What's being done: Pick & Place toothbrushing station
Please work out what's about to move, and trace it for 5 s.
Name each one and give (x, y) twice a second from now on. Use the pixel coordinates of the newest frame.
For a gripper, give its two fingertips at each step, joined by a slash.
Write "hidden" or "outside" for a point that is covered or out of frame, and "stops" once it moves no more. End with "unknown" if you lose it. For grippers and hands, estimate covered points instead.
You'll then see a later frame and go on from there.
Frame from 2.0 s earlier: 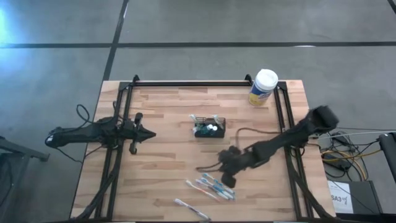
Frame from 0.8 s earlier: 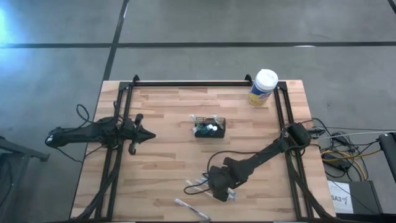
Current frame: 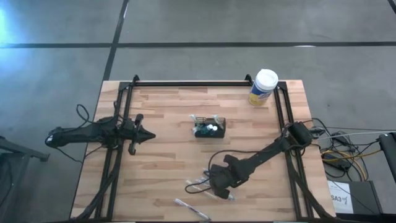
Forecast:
blue and white toothbrush: (219, 180) (217, 167) (223, 167) (219, 155) (214, 146) (210, 142) (210, 142) (209, 141) (207, 143) (207, 144) (205, 146)
robot's left gripper: (155, 136)/(155, 137) (155, 138)/(155, 139) (154, 148)/(153, 148) (165, 146)/(162, 150) (186, 141)/(182, 150) (201, 140)/(199, 150) (211, 137)/(209, 148) (212, 143)/(212, 144) (208, 141)/(208, 142) stops
robot's right gripper: (220, 178)/(220, 177) (219, 168)/(219, 168) (223, 167)/(223, 167) (218, 155)/(218, 155) (211, 145)/(211, 145) (210, 140)/(210, 139) (210, 139)/(210, 139) (210, 139)/(210, 139) (212, 145)/(213, 139) (197, 145)/(199, 135) (198, 142)/(198, 140)

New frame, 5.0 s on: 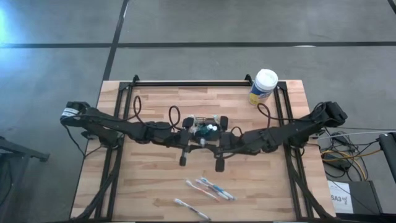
blue and white toothbrush: (205, 146) (213, 146) (230, 140) (230, 129) (227, 127) (223, 126) (220, 127) (217, 128) (215, 128) stops
robot's left gripper: (208, 143)/(208, 144) (200, 138)/(198, 148) (169, 133)/(167, 142) (160, 140)/(160, 140) (160, 142)/(160, 142) stops
robot's right gripper: (198, 142)/(198, 140) (206, 142)/(206, 141) (224, 136)/(224, 136) (227, 125)/(227, 124) (230, 119)/(230, 119) (221, 120)/(221, 119) (217, 123)/(217, 123) (215, 125)/(215, 125) (214, 127)/(216, 123) (217, 122)/(220, 115) (236, 126)/(236, 126)

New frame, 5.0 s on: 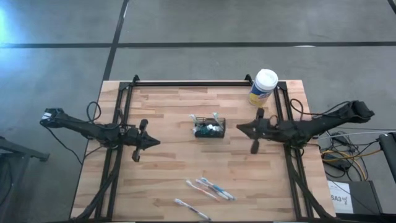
robot's right gripper: (236, 126)/(236, 126) (245, 138)/(245, 137) (247, 140)/(247, 140) (238, 150)/(238, 149) (223, 166)/(224, 166) (212, 185)/(214, 181) (212, 185)/(215, 178) (214, 186)/(216, 180) (212, 187)/(214, 180) (213, 190)/(215, 183) (215, 187)/(216, 182)

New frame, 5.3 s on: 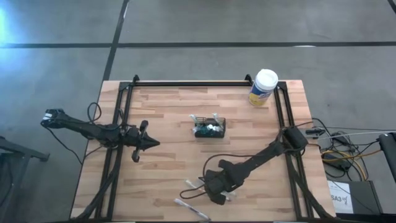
teal and white toothbrush: (218, 186) (217, 172) (225, 165) (219, 162) (213, 158) (207, 149) (204, 148) stops
robot's left gripper: (160, 144)/(160, 145) (160, 144)/(160, 145) (160, 144)/(160, 144) (159, 134)/(158, 138) (172, 133)/(172, 144) (188, 135)/(188, 148) (199, 137)/(199, 150) (202, 138)/(202, 151) (203, 137)/(203, 150) (201, 140)/(200, 153) (200, 142)/(199, 150)
robot's right gripper: (216, 184)/(216, 183) (212, 172)/(212, 172) (221, 165)/(221, 164) (222, 153)/(222, 153) (207, 155)/(207, 155) (203, 149)/(203, 149) (202, 148)/(202, 147) stops

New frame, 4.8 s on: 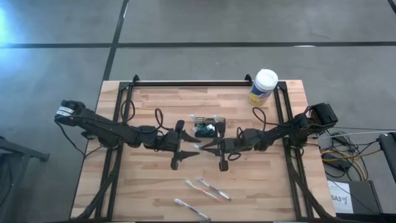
teal and white toothbrush: (201, 149) (201, 148) (199, 141) (198, 134) (196, 128) (198, 128) (200, 128) (202, 129) stops
robot's left gripper: (200, 141)/(199, 152) (200, 146)/(200, 147) (190, 142)/(190, 143) (186, 136)/(186, 137) (193, 124)/(193, 124) (195, 123)/(195, 124) (201, 126)/(201, 126) (202, 127)/(202, 129) (199, 125)/(201, 133) (184, 138)/(180, 150) (155, 140)/(155, 141)
robot's right gripper: (200, 148)/(200, 148) (200, 148)/(200, 148) (209, 143)/(208, 142) (227, 143)/(227, 143) (233, 141)/(233, 141) stops

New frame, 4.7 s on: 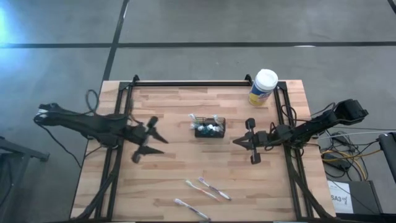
purple and white toothbrush: (215, 189) (215, 189) (215, 189) (215, 189) (215, 189) (215, 189) hidden (210, 172) (212, 171) stops
orange and white toothbrush: (203, 191) (203, 191) (203, 191) (203, 191) (203, 191) (203, 191) hidden (200, 177) (220, 164) (254, 144) (262, 139)
robot's left gripper: (168, 142)/(164, 151) (154, 141)/(153, 142) (152, 142)/(152, 142) (152, 140)/(152, 141) (152, 141)/(152, 141) (153, 141)/(153, 142) (153, 141)/(153, 141) (153, 141)/(153, 141) (153, 141)/(153, 141) (153, 139)/(153, 140) (153, 135)/(153, 135)
robot's right gripper: (233, 141)/(233, 141) (229, 145)/(229, 145) (217, 161)/(217, 161) (197, 169)/(197, 169) (192, 185)/(193, 179) (194, 191)/(196, 184) (197, 188)/(197, 185) (193, 184)/(193, 183) (211, 167)/(211, 167) (248, 144)/(248, 144) (260, 141)/(260, 140)

